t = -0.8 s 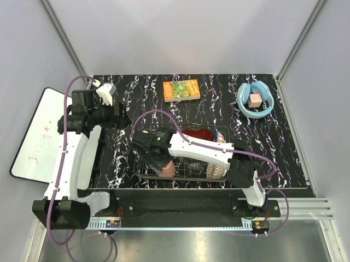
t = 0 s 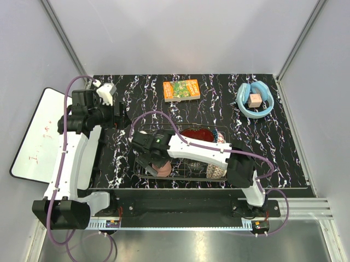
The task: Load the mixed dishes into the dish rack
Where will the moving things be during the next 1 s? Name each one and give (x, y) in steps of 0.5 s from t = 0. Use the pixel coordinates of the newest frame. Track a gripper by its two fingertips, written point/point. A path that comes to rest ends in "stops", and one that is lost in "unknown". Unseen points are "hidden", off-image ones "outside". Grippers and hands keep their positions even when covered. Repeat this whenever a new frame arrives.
right gripper: (156, 175)/(170, 160) (186, 147)/(196, 139) (214, 130)/(221, 125)

